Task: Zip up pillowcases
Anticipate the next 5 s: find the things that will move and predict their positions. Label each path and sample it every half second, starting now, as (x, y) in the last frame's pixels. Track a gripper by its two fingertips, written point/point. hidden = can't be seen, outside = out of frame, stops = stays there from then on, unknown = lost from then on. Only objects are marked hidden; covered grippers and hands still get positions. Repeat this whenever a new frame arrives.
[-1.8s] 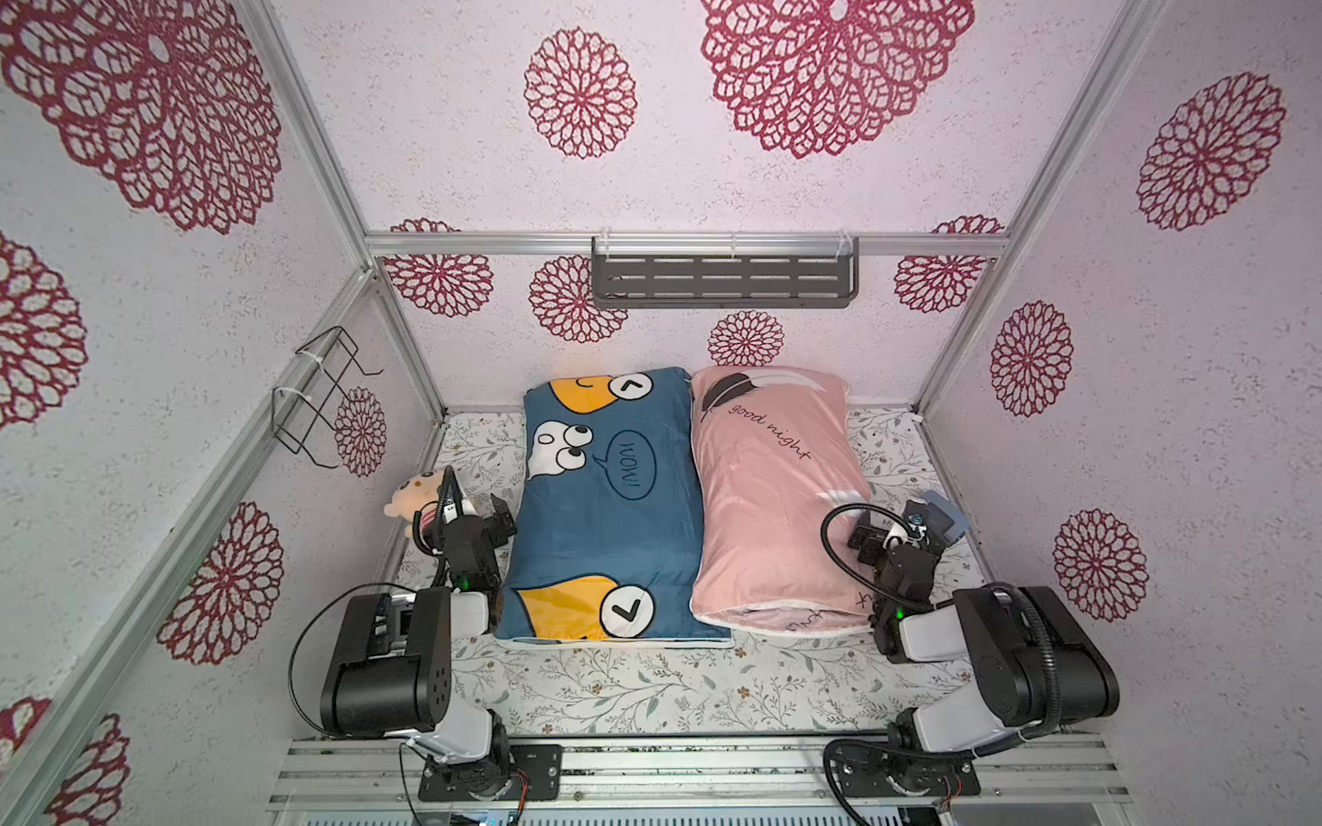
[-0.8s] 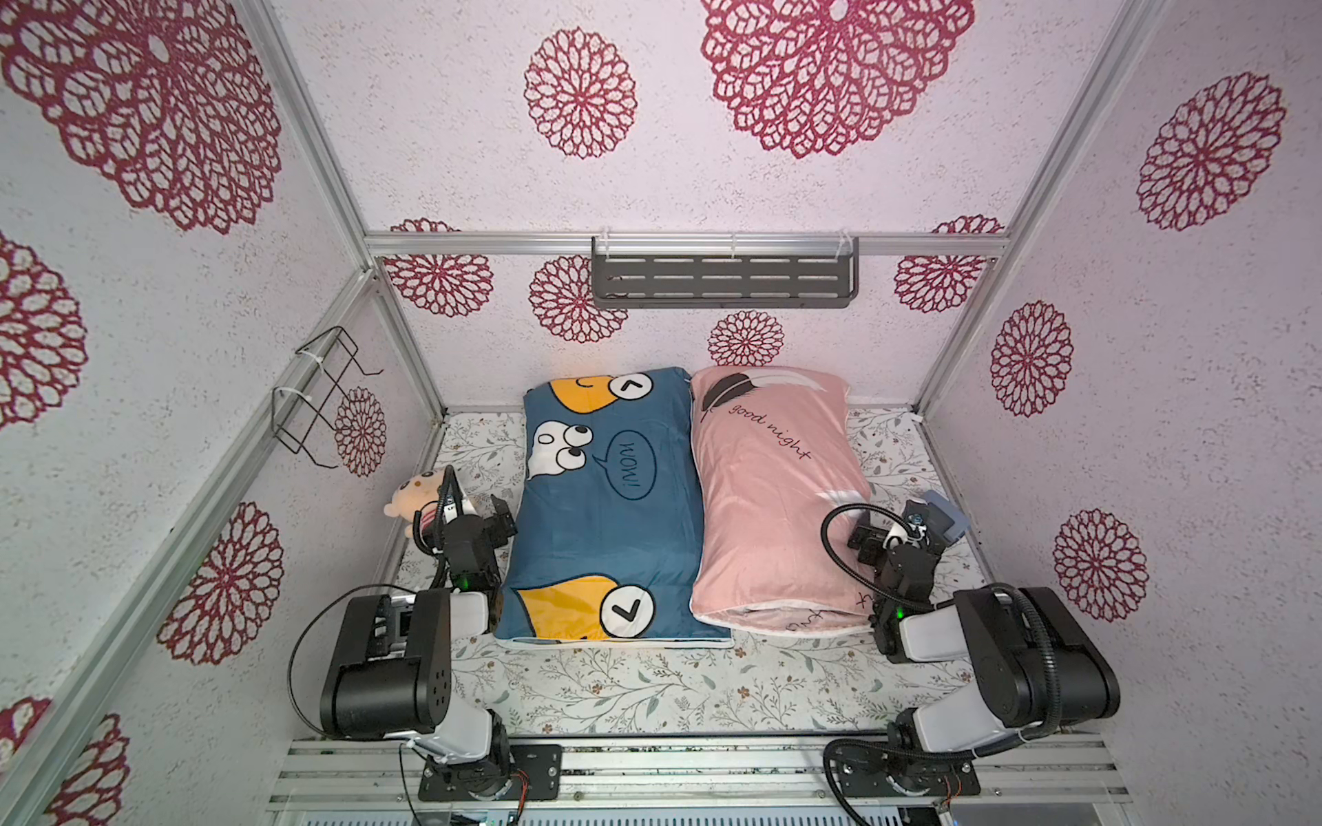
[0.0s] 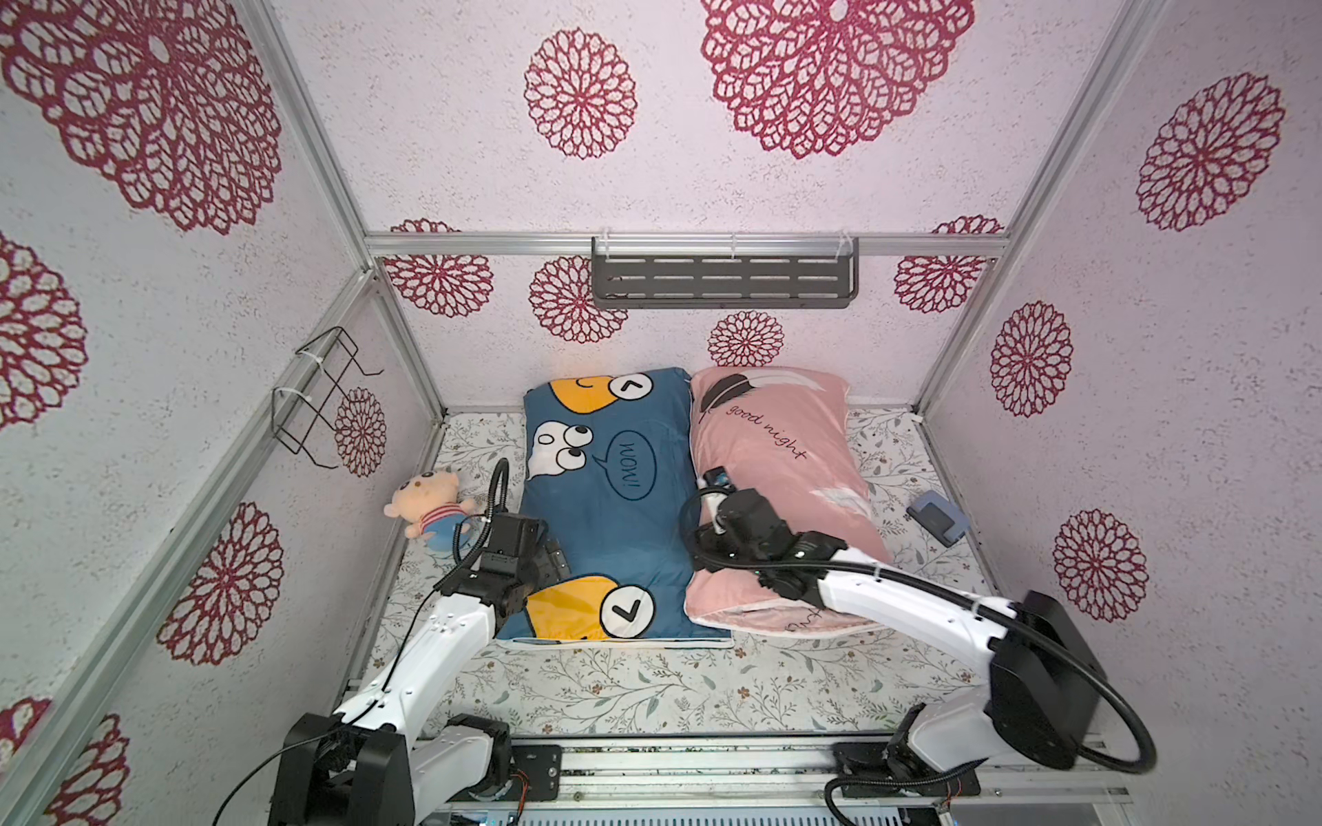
blue cartoon pillow: (609, 510) (619, 507) (622, 507) (623, 507) (636, 494) (638, 491) stops
pink good night pillow: (785, 506) (797, 503) (814, 502) (826, 502) stops
robot's left gripper: (513, 578)/(560, 557) (552, 568)/(601, 551) (525, 608)/(573, 590) (508, 608)/(551, 583) (529, 608)/(575, 591) (564, 604)/(594, 598) (574, 602)/(605, 597) (584, 604)/(610, 601) (599, 596)/(600, 596) (609, 572)/(610, 570) (604, 542)/(604, 540)
robot's right gripper: (684, 536)/(725, 520) (669, 550)/(702, 542) (731, 536)/(763, 535) (631, 559)/(658, 544) (685, 542)/(710, 539) (691, 537)/(716, 534) (691, 537)/(716, 534) (691, 537)/(716, 534) (688, 539)/(717, 536) (701, 552)/(729, 549) (653, 576)/(661, 577)

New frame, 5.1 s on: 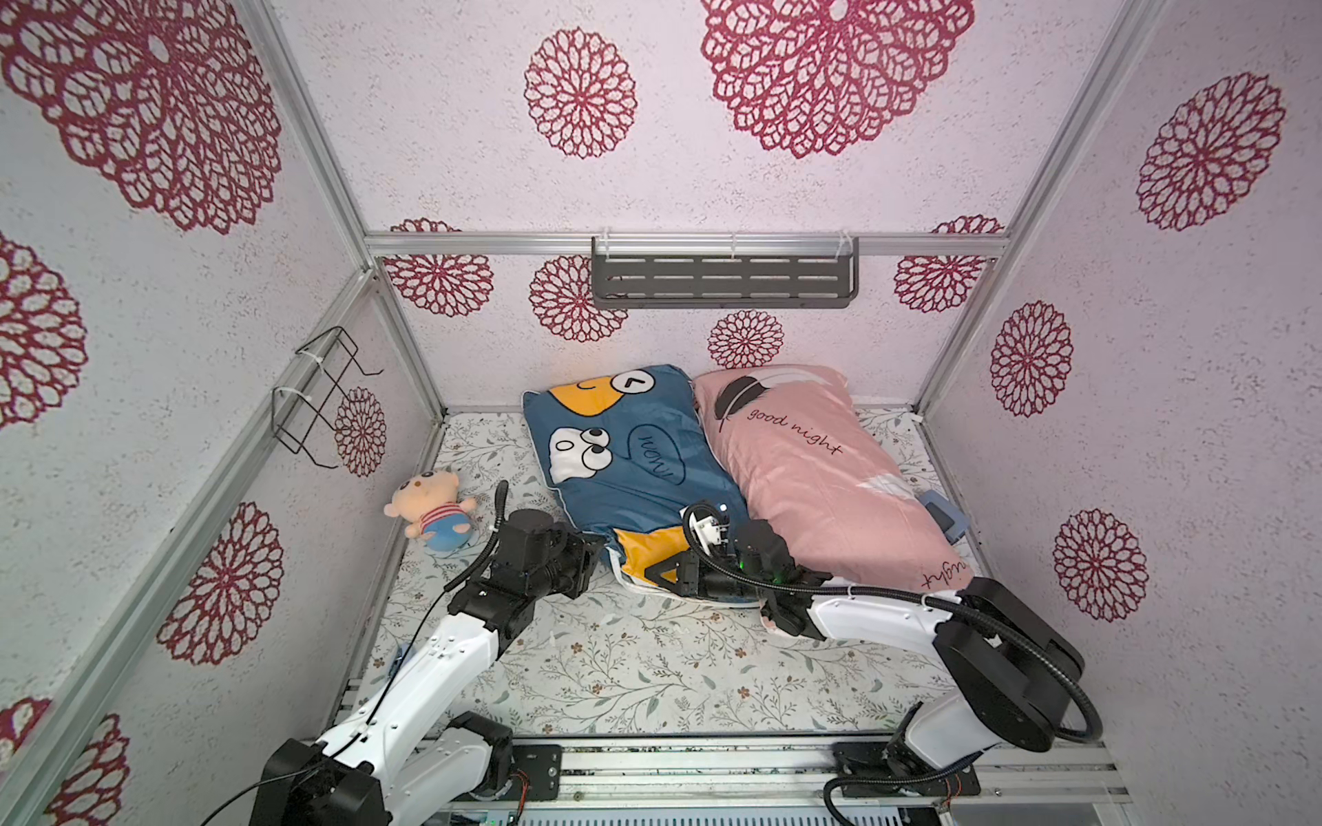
robot's right gripper: (646, 572)/(651, 573) (617, 561)/(621, 564) (614, 553)/(619, 557) stops

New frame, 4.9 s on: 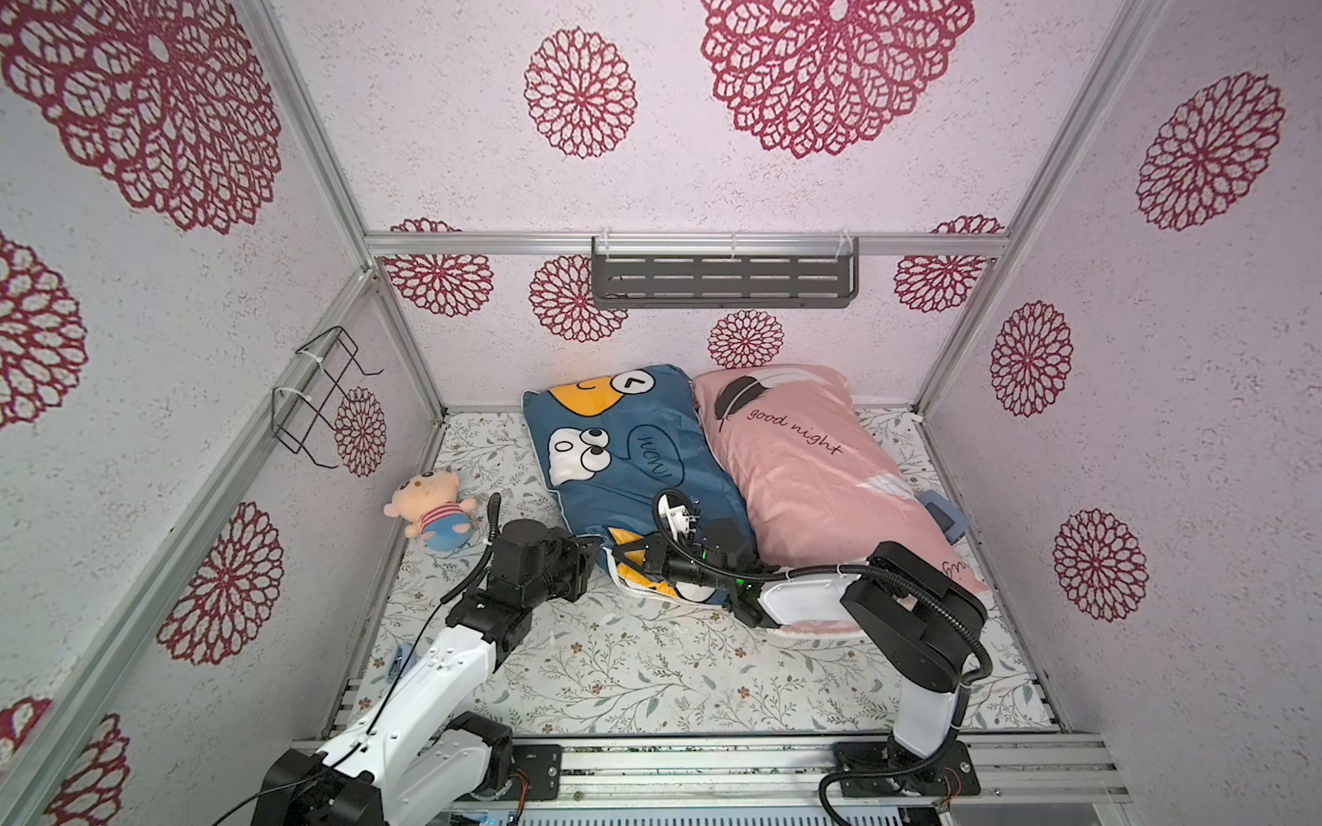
blue cartoon pillow: (640, 481) (640, 481) (638, 481) (638, 482) (635, 484) (631, 487) (629, 489) (627, 490) (624, 498) (620, 510) (620, 510)
robot's left gripper: (599, 542)/(599, 540) (593, 538)/(593, 537) (582, 534)/(582, 532) (570, 530)/(570, 528) (556, 530)/(556, 528) (540, 526)/(540, 525) (534, 526)/(534, 524) (531, 526)/(531, 524) (514, 545)/(519, 529) (479, 542)/(519, 501) (640, 493)/(687, 482)
robot's right gripper: (613, 551)/(613, 552) (611, 556)/(612, 557) (623, 575)/(624, 576) (642, 584)/(643, 584) (662, 590)/(663, 591) (690, 607)/(692, 607) (727, 625)/(729, 625) (744, 627)/(745, 627) (713, 588)/(760, 586) (830, 502)/(882, 522) (898, 531)/(942, 558)

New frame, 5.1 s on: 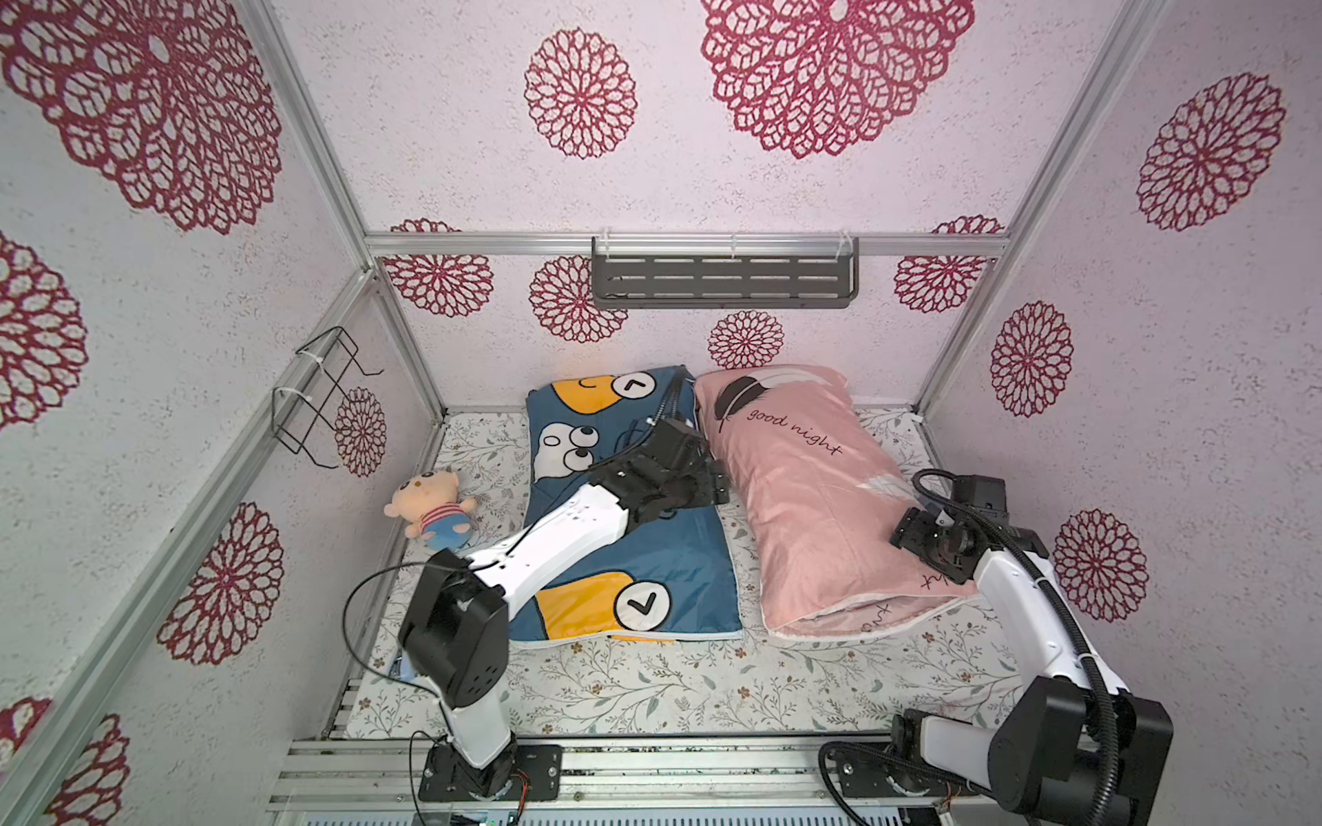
pink good night pillow: (826, 502) (820, 506) (813, 508) (811, 506) (802, 504) (794, 502) stops
robot's left gripper: (685, 487)/(729, 481) (743, 528)/(782, 526) (734, 529)/(780, 527) (767, 522)/(774, 521) (733, 504)/(736, 504) (719, 497)/(721, 497) (716, 496)/(718, 496) (717, 496)/(718, 496) (716, 496)/(718, 496) (715, 496)/(718, 495) (663, 453)/(701, 442)
robot's right gripper: (897, 533)/(937, 557) (865, 552)/(900, 573) (849, 556)/(886, 574) (883, 561)/(926, 582) (878, 576)/(915, 596) (897, 594)/(919, 607) (897, 587)/(917, 608) (884, 586)/(899, 605) (891, 583)/(900, 595) (887, 588)/(890, 591) (892, 580)/(893, 582)

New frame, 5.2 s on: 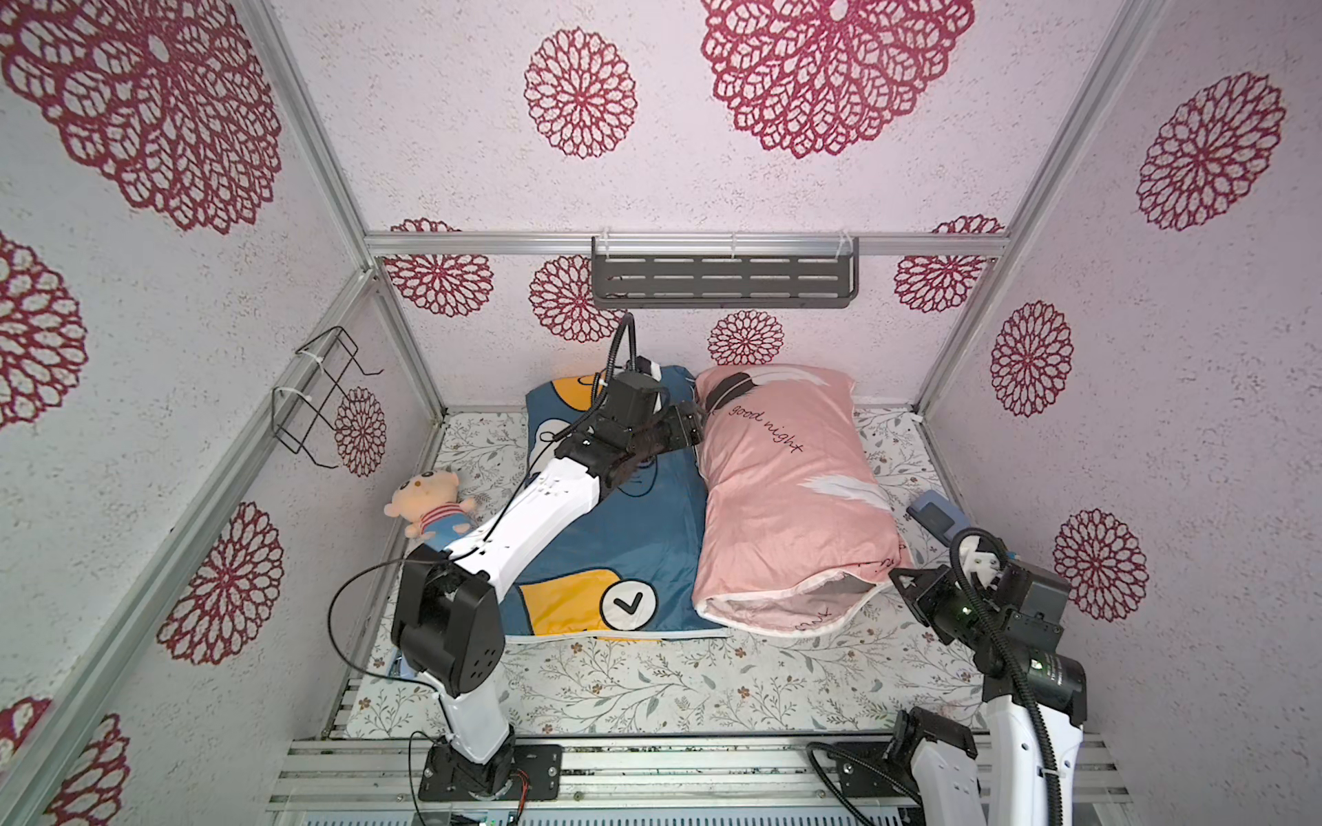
robot's left gripper: (671, 426)/(708, 416) (818, 516)/(834, 502) (854, 537)/(866, 521) (857, 542)/(869, 525) (866, 555)/(877, 539) (868, 553)/(876, 540) (861, 555)/(867, 546) stops
robot's right gripper: (890, 573)/(892, 575) (886, 543)/(887, 545) (882, 536)/(883, 538) (879, 535)/(879, 537) stops

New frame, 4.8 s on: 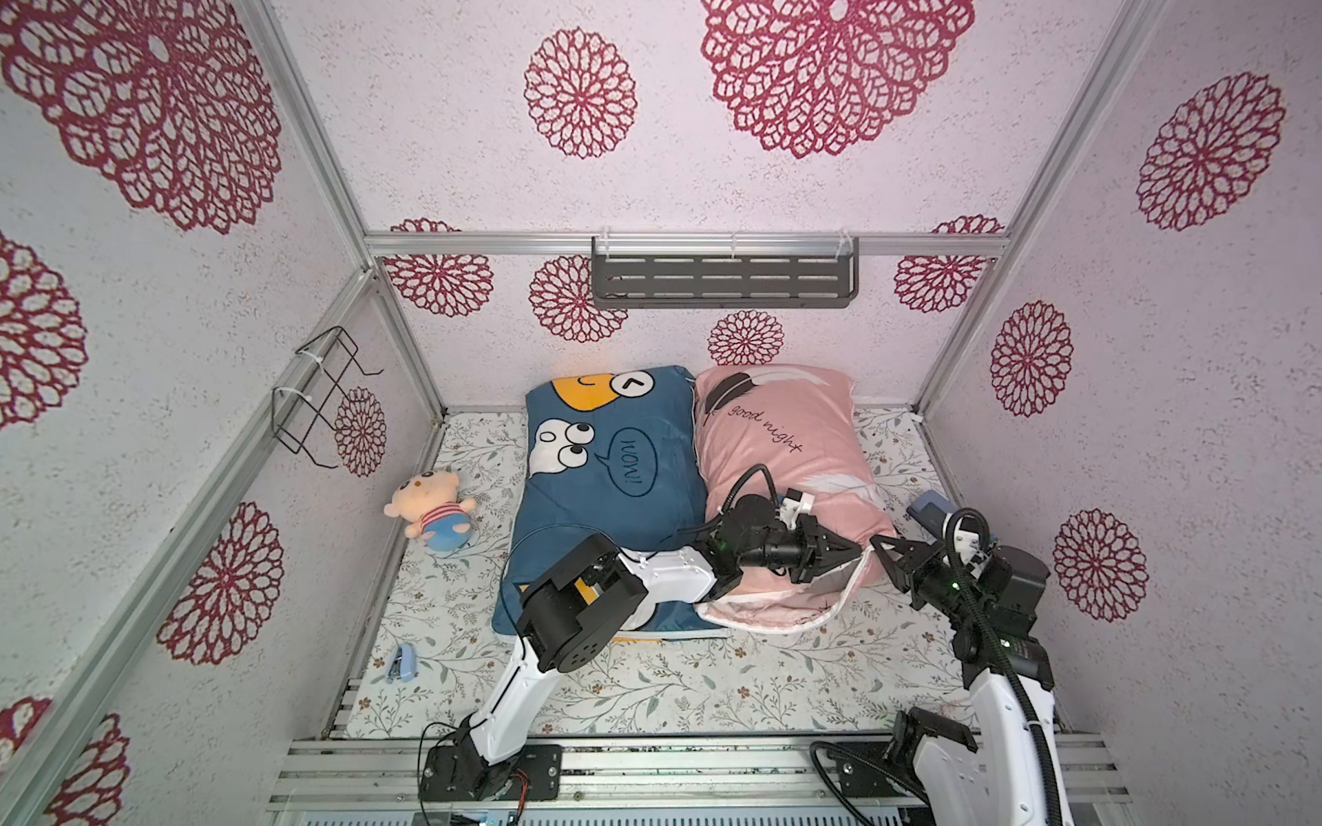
robot's left gripper: (859, 552)/(860, 549) (859, 551)/(861, 546) (862, 549)/(864, 545) (862, 553)/(866, 547) (866, 553)/(868, 551) (866, 553)/(867, 552) (858, 559)/(859, 559) (831, 576)/(831, 575) (797, 589)/(798, 589) (765, 602)/(766, 602) (741, 618)/(742, 618)
robot's right gripper: (872, 538)/(872, 540) (873, 538)/(873, 540) (873, 538)/(873, 539) (873, 538)/(873, 539) (873, 537)/(874, 539) (875, 537)/(875, 539) (888, 520)/(888, 521) (900, 499)/(900, 501) (910, 480)/(910, 482) (923, 462)/(924, 463) (925, 454)/(926, 456)

